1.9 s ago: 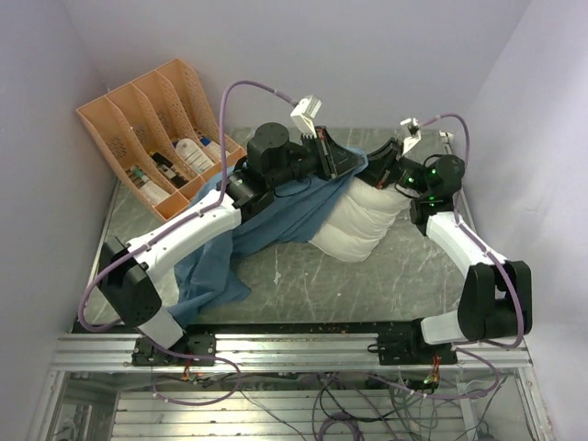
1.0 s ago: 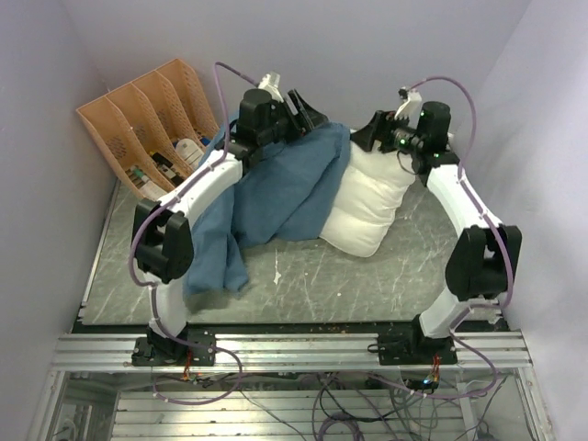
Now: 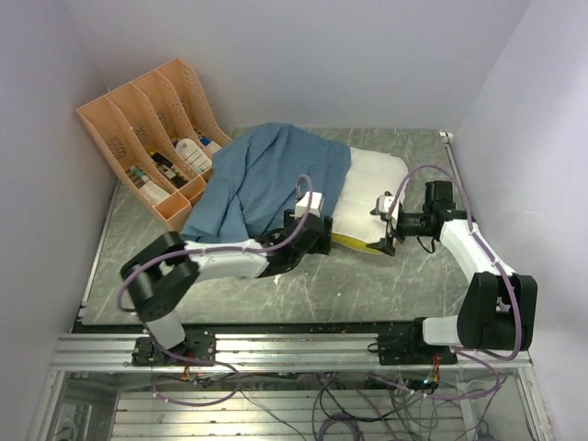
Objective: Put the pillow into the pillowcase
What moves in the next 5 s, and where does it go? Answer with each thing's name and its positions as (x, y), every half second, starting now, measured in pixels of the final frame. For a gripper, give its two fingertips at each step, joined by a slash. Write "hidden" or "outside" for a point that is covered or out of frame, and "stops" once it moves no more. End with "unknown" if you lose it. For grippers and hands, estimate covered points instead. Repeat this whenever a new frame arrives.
white pillow with yellow band: (325, 191) (325, 191) (324, 187) (323, 181) (328, 182) (331, 195) (337, 206) (343, 217) (344, 218) (338, 197) (330, 229)
blue pillowcase: (266, 184) (266, 184) (268, 185) (269, 189) (265, 195) (264, 201) (266, 209) (268, 218) (268, 220) (273, 211) (260, 225)
robot's left gripper: (305, 231)/(330, 236) (312, 230)/(326, 232) (317, 228)/(317, 228) (355, 174)/(355, 174) (339, 178)/(339, 178) (348, 242)/(348, 242) (339, 281)/(345, 284) (350, 244)/(366, 257) (341, 232)/(360, 245) (305, 166)/(330, 170) (307, 175)/(335, 175)
robot's right gripper: (366, 245)/(370, 213) (358, 244)/(364, 215) (357, 232)/(359, 224) (363, 141)/(364, 140) (340, 170)/(341, 170) (342, 220)/(346, 200) (391, 245)/(393, 217) (381, 194)/(394, 175) (377, 192)/(378, 191) (367, 146)/(368, 144) (354, 200)/(354, 198)

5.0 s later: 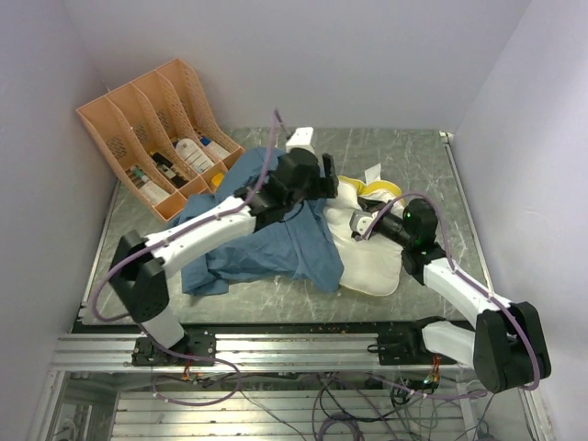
white pillow with yellow band: (329, 232) (329, 233) (325, 235) (328, 162) (315, 185) (322, 203) (323, 213) (318, 227) stops
blue pillowcase: (259, 226) (259, 227) (260, 230) (263, 178) (265, 185) (269, 219) (270, 227) (264, 213) stops
robot's left gripper: (309, 180)/(337, 181) (313, 174)/(334, 176) (319, 167)/(319, 167) (361, 109)/(361, 109) (367, 155)/(367, 155) (390, 159)/(390, 159) (362, 150)/(362, 150) (352, 165)/(371, 162) (318, 191)/(342, 200) (303, 262)/(329, 268) (315, 262)/(315, 262)
robot's right gripper: (354, 201)/(355, 198) (353, 202)/(354, 200) (351, 201)/(352, 198) (371, 113)/(373, 111) (361, 147)/(362, 146) (342, 168)/(343, 166) (350, 170)/(352, 170) (373, 168)/(397, 161) (363, 257)/(364, 223) (360, 278)/(360, 244) (356, 275)/(357, 248)

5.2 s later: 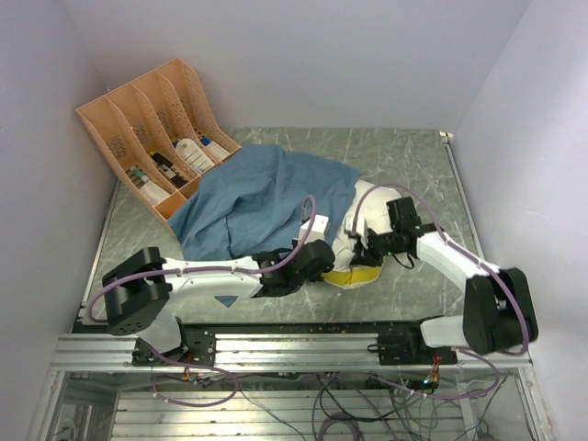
white pillow with yellow band: (320, 222) (310, 212) (306, 213) (311, 221) (318, 229) (320, 222) (318, 225) (309, 252) (309, 252) (308, 253) (309, 239)
blue pillowcase: (263, 211) (255, 209) (254, 211) (257, 215) (263, 225) (265, 225) (262, 229) (250, 243) (249, 243) (248, 244) (252, 235)
robot's left gripper: (319, 261)/(319, 261) (339, 247)/(339, 247) (336, 266)/(336, 266) (338, 286)/(344, 288) (331, 290)/(348, 310) (308, 236)/(333, 248) (310, 170)/(338, 175) (310, 175)/(341, 181) (315, 175)/(344, 182) (317, 191)/(332, 196) (328, 190)/(328, 190)
robot's right gripper: (349, 261)/(350, 257) (327, 193)/(328, 193) (318, 236)/(323, 217) (378, 238)/(385, 207) (368, 205)/(382, 190) (370, 195)/(371, 194) (358, 190)/(358, 188) (350, 219)/(350, 216) (350, 219)/(350, 217) (349, 219)/(350, 217) (349, 213)/(349, 211)

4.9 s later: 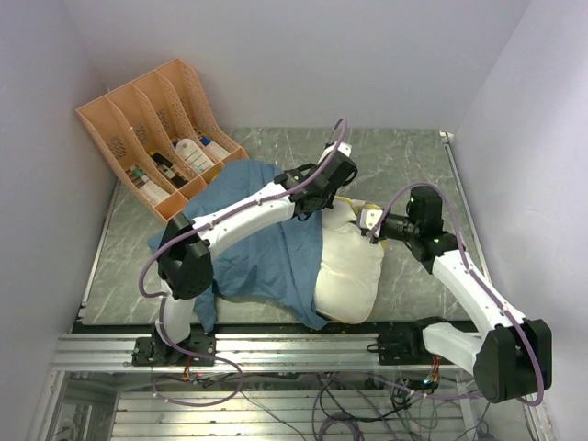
white pillow with yellow band: (308, 254) (312, 198) (296, 191) (304, 197) (308, 194) (310, 190) (311, 190) (311, 190) (310, 190) (307, 189) (304, 189)
blue pillowcase: (246, 244) (270, 208) (265, 216) (272, 214) (271, 198) (259, 181) stops
robot's left gripper: (321, 194)/(321, 194) (379, 138)/(379, 138) (377, 151)/(377, 151) (397, 145)/(397, 145) (357, 123)/(357, 123) (356, 136)/(371, 130) (334, 185)/(359, 192) (326, 236)/(348, 239) (336, 234)/(343, 235) (343, 240)/(343, 240) (376, 229)/(376, 229)
robot's right gripper: (349, 218)/(349, 216) (361, 143)/(363, 141) (320, 172)/(321, 171) (356, 157)/(357, 156) (353, 152)/(364, 152) (389, 162)/(410, 147) (373, 228)/(385, 207) (371, 220)/(384, 211) (360, 225)/(365, 223) (354, 221)/(355, 221) (333, 187)/(333, 187)

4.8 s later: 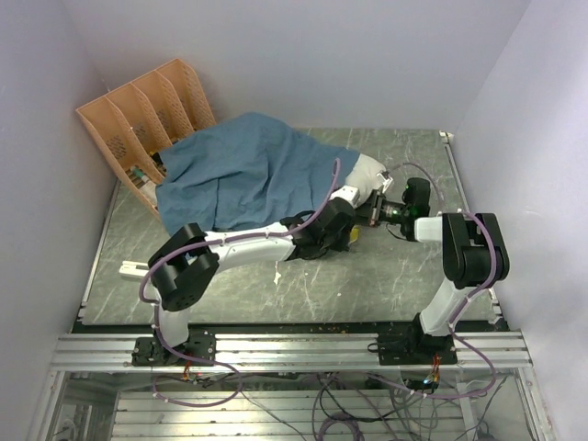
white pillow with yellow band: (305, 188) (303, 190) (302, 202) (302, 204) (300, 204) (293, 206) (289, 207) (293, 204) (302, 197) (314, 191) (347, 182)
blue pillowcase: (255, 179) (255, 184) (258, 192) (259, 193) (259, 193) (254, 195) (252, 196) (257, 191) (271, 179) (289, 168) (322, 165)
robot's left gripper: (351, 240)/(351, 240) (369, 235)/(369, 235) (336, 254)/(351, 266) (343, 188)/(368, 194) (326, 177)/(351, 182) (313, 161)/(341, 167) (312, 163)/(328, 167) (353, 140)/(353, 140) (424, 117)/(424, 117) (410, 103)/(410, 103) (456, 183)/(456, 183)
robot's right gripper: (342, 217)/(342, 217) (324, 206)/(324, 207) (367, 218)/(383, 205) (381, 200)/(392, 207) (357, 189)/(360, 193) (345, 190)/(347, 188) (344, 195)/(345, 192) (340, 178)/(342, 176) (337, 134)/(339, 131) (341, 161)/(343, 156) (361, 161)/(363, 161)

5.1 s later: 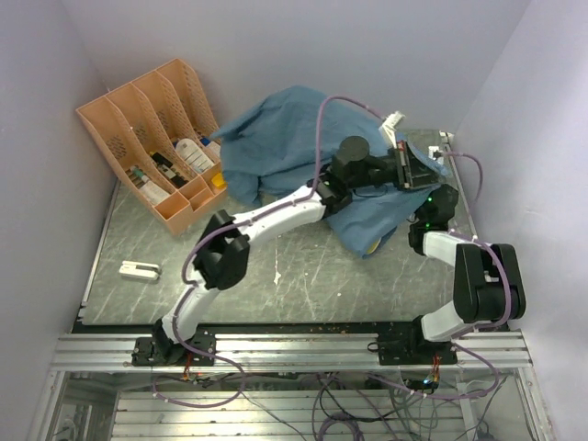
white pillow with yellow band: (351, 180) (350, 180) (357, 186) (358, 186) (358, 185) (358, 182) (358, 174) (358, 185) (358, 186) (360, 169) (353, 162)
blue pillowcase: (326, 164) (336, 167) (347, 174) (347, 174) (347, 173) (347, 171) (342, 166) (338, 172) (340, 174) (338, 161) (328, 152)
robot's left gripper: (445, 180)/(445, 180) (393, 148)/(398, 143) (382, 171)/(404, 181) (375, 219)/(395, 235) (389, 218)/(391, 219) (407, 211)/(407, 211) (428, 203)/(428, 203) (401, 231)/(401, 231) (406, 238)/(406, 238) (380, 130)/(380, 130) (356, 73)/(356, 73)
robot's right gripper: (369, 161)/(370, 161) (386, 182)/(403, 183) (413, 210)/(430, 208) (405, 224)/(416, 228) (405, 220)/(413, 227) (397, 210)/(402, 219) (380, 169)/(380, 170) (413, 212)/(431, 209) (443, 234)/(461, 221) (431, 196)/(454, 191) (422, 167)/(436, 169)

